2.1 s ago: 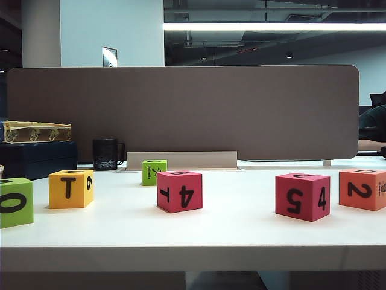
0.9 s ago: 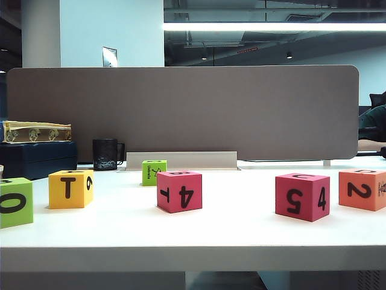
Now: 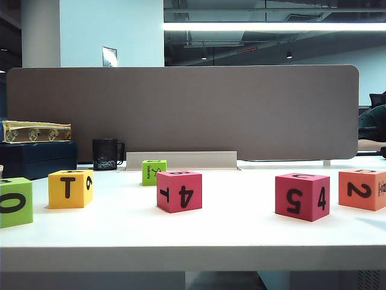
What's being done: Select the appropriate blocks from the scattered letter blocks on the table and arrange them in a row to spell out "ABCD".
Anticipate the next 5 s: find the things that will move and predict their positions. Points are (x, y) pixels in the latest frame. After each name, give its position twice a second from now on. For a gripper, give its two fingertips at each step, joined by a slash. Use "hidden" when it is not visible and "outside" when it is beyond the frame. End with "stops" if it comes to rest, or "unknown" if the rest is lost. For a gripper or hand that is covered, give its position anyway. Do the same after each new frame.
robot's left gripper: outside outside (12, 60)/(14, 59) (51, 82)/(53, 81) (61, 103)/(63, 103) (59, 107)/(61, 107) (61, 109)/(63, 108) (60, 109)/(64, 108) (57, 137)/(87, 133) (41, 162)/(65, 164) (47, 181)/(72, 184)
robot's right gripper: outside outside (316, 12)/(316, 12) (297, 25)/(297, 25) (286, 31)/(286, 31) (279, 36)/(279, 36) (274, 18)/(274, 18) outside outside (278, 5)/(278, 5) (278, 7)/(278, 7)

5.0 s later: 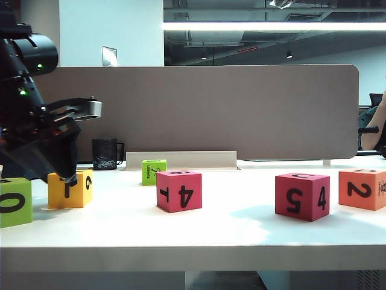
yellow letter block with Q and T: (71, 189) (75, 188) (75, 188) (75, 187) (81, 183) (93, 174) (86, 174) (81, 172) (81, 183) stops
robot's left gripper: (46, 181)/(71, 185) (67, 179)/(92, 187) (66, 178)/(94, 184) (69, 179)/(91, 181) (70, 180)/(98, 174) (81, 171)/(109, 162) (70, 172)/(99, 163) (63, 171)/(91, 159) (54, 165)/(106, 151) (61, 161)/(95, 175) (55, 161)/(86, 175)
robot's right gripper: (278, 7)/(278, 7) (278, 7)/(278, 7) (279, 7)/(279, 7) (279, 7)/(279, 7) (279, 7)/(279, 7) (281, 9)/(281, 9) (281, 9)/(281, 9) (281, 9)/(281, 9) (281, 9)/(281, 9) (282, 9)/(282, 9) (288, 13)/(288, 13)

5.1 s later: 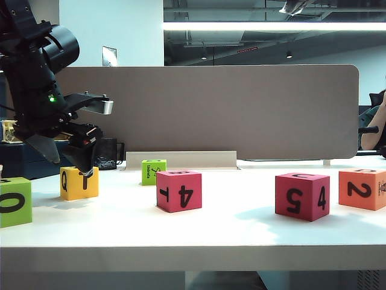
yellow letter block with Q and T: (79, 183) (81, 183) (84, 183) (97, 181) (110, 182) (122, 184) stops
robot's left gripper: (58, 162)/(89, 175) (63, 182)/(87, 193) (67, 182)/(87, 189) (79, 187)/(106, 186) (98, 192)/(123, 190) (108, 194)/(135, 190) (97, 199)/(143, 194) (101, 149)/(139, 158) (106, 153)/(137, 162) (106, 161)/(137, 168) (110, 175)/(134, 181)
robot's right gripper: (288, 13)/(288, 13) (288, 13)/(288, 13) (288, 13)/(288, 13) (288, 13)/(288, 13) (288, 13)/(288, 13) (288, 13)/(288, 13) (289, 14)/(289, 14) (289, 14)/(289, 14) (295, 17)/(295, 17) stops

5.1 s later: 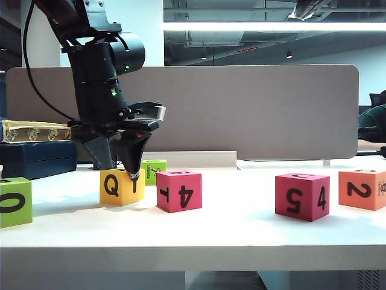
yellow letter block with Q and T: (122, 187) (123, 185) (121, 181) (116, 173) (115, 175) (115, 181) (117, 185) stops
robot's left gripper: (110, 175)/(134, 180) (112, 174)/(139, 175) (107, 173)/(135, 174) (104, 162)/(132, 164) (101, 165)/(130, 167) (101, 169)/(131, 171) (104, 178)/(134, 179) (97, 167)/(132, 173) (126, 137)/(155, 137) (157, 147)/(180, 146) (161, 170)/(188, 172)

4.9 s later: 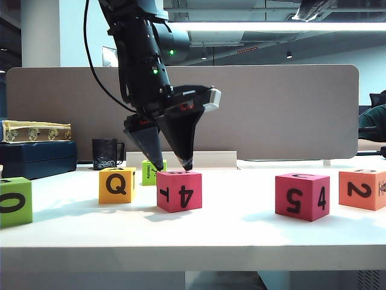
pink letter block with T and 4: (179, 192) (179, 192) (179, 191) (175, 189) (170, 187) (166, 185) (165, 183) (164, 184) (164, 184) (164, 184) (160, 184)
robot's left gripper: (162, 167)/(188, 168) (169, 177)/(194, 182) (170, 184)/(191, 188) (162, 182)/(188, 185) (163, 176)/(194, 175) (158, 171)/(183, 173) (153, 169)/(188, 172) (161, 146)/(192, 150) (200, 150)/(205, 151) (192, 168)/(193, 169) (184, 170)/(186, 170)

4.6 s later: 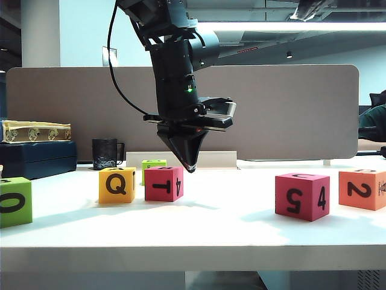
pink letter block with T and 4: (164, 184) (159, 184) (153, 183) (151, 183) stops
robot's left gripper: (191, 171)/(192, 171) (184, 172)/(186, 173) (173, 169)/(175, 170) (183, 167)/(184, 168) (153, 165)/(155, 165) (153, 170)/(154, 170) (160, 154)/(161, 154) (192, 123)/(198, 123) (244, 122)/(258, 119) (262, 159)/(296, 156) (272, 170)/(319, 166)
robot's right gripper: (299, 19)/(299, 19) (299, 19)/(299, 19) (300, 19)/(300, 19) (300, 19)/(300, 19) (300, 19)/(300, 19) (300, 19)/(300, 19) (300, 19)/(300, 19) (309, 24)/(309, 24) (345, 9)/(345, 9) outside outside

